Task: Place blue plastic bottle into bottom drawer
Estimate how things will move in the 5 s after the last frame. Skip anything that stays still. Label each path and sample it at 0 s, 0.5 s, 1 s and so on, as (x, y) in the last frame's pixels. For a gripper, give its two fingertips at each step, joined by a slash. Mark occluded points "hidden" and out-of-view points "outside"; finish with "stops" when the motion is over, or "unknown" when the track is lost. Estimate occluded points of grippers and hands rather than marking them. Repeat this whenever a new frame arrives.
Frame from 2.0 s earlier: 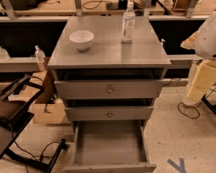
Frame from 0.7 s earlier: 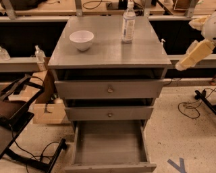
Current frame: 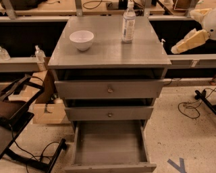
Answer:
clear plastic bottle with blue label: (128, 23) (128, 23) (128, 23) (128, 23) (128, 23) (128, 23) (128, 23) (128, 23) (126, 23) (124, 23) (123, 23)
robot gripper with yellow fingers: (173, 50)/(191, 13) (170, 49)/(189, 14) (157, 44)/(180, 16) (145, 37)/(169, 16) (138, 30)/(162, 15) (131, 28)/(154, 13) (127, 27)/(150, 11) (120, 29)/(143, 15) (115, 28)/(132, 18) (114, 27)/(122, 20) (114, 27)/(121, 20)

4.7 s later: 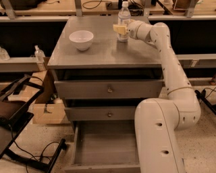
clear plastic bottle with blue label: (124, 23) (123, 23) (124, 20) (127, 15) (129, 11) (137, 4) (144, 2) (146, 2) (136, 7) (137, 20) (137, 33)
robot gripper with yellow fingers: (114, 27)/(122, 20) (113, 27)/(121, 20) (115, 24)/(122, 18) (117, 21)/(124, 14) (119, 17)/(127, 10) (126, 11)/(133, 3) (132, 5)/(140, 1) (133, 4)/(141, 1) (124, 15)/(133, 5) (123, 28)/(133, 18) (123, 42)/(133, 31)

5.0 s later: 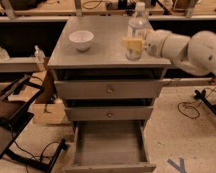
clear plastic bottle with blue label: (137, 33) (136, 60) (135, 87) (132, 90) (125, 98) (114, 107) (104, 116) (97, 123) (93, 128) (89, 134) (88, 139)
robot gripper with yellow fingers: (123, 42)/(133, 31) (123, 67)/(133, 56) (122, 93)/(133, 82) (120, 96)/(130, 85) (114, 103)/(124, 93) (104, 113)/(113, 102) (94, 123)/(102, 111) (88, 130)/(95, 117) (86, 134)/(92, 122) (83, 142)/(88, 129) (83, 147)/(87, 134)

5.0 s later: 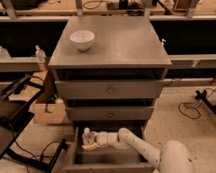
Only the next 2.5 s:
clear plastic bottle with blue label: (88, 139) (91, 141) (93, 142) (94, 142) stops
robot gripper with yellow fingers: (83, 147)/(87, 134) (86, 148)/(90, 136) (88, 148)/(92, 137) (89, 148)/(93, 137) stops

